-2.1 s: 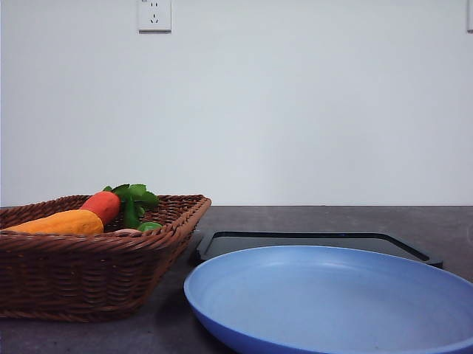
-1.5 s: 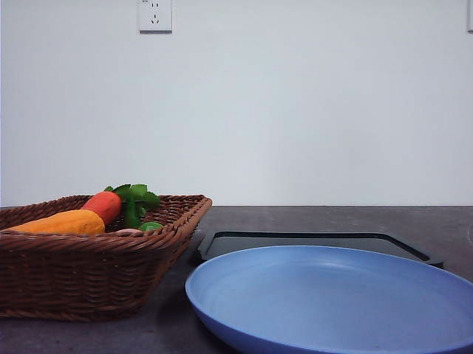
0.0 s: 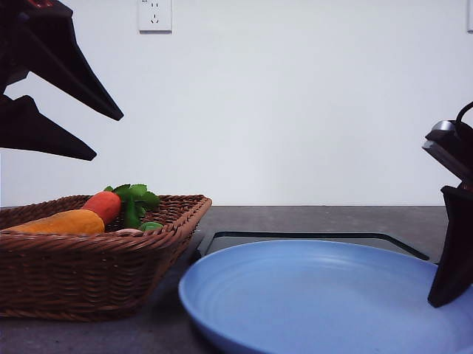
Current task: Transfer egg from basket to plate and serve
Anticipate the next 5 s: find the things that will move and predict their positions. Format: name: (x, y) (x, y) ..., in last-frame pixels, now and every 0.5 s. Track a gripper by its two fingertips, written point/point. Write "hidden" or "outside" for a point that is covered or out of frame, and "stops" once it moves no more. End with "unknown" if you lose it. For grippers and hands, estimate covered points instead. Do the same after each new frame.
blue plate: (333, 302) (352, 265) (387, 220) (389, 212) (388, 212) (381, 209) (352, 176) (347, 189) (348, 215) (349, 240) (326, 241)
brown egg: (128, 248) (128, 248) (128, 248) (128, 248) (134, 236) (194, 133) (274, 107) (309, 136) (336, 183) (363, 230) (339, 236)
robot's left gripper: (108, 150)/(127, 121) (100, 177)/(134, 139) (110, 251)/(151, 220) (125, 274)/(159, 251) (133, 270)/(149, 259) (211, 131)/(222, 114) (296, 101)/(311, 86) (300, 145)/(316, 137) (292, 163)/(326, 147) (265, 57)/(295, 28) outside
robot's right gripper: (430, 300)/(430, 300) (451, 241)/(451, 241) outside outside outside outside (437, 177)/(437, 177) (445, 186)/(445, 186) (463, 203)/(463, 203) (449, 245)/(449, 245) (383, 226)/(383, 226)

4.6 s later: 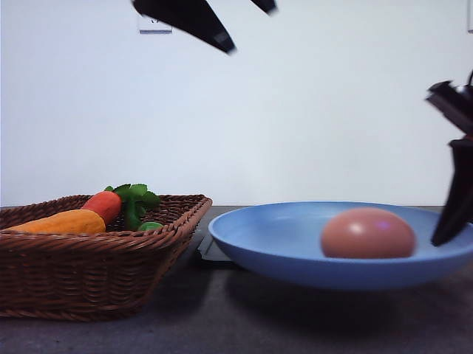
blue plate: (349, 246) (318, 239) (302, 235) stops
brown egg: (368, 239) (328, 235) (308, 233) stops
robot's left gripper: (247, 38)/(276, 6) outside outside outside (73, 31)/(73, 31) (34, 82)/(34, 82) (16, 94)/(16, 94) outside outside outside outside
robot's right gripper: (431, 239)/(431, 239) (373, 226)/(373, 226) (355, 236)/(369, 246) (395, 195)/(396, 196) (395, 98)/(395, 98) (415, 88)/(415, 88) (426, 102)/(426, 102) stops

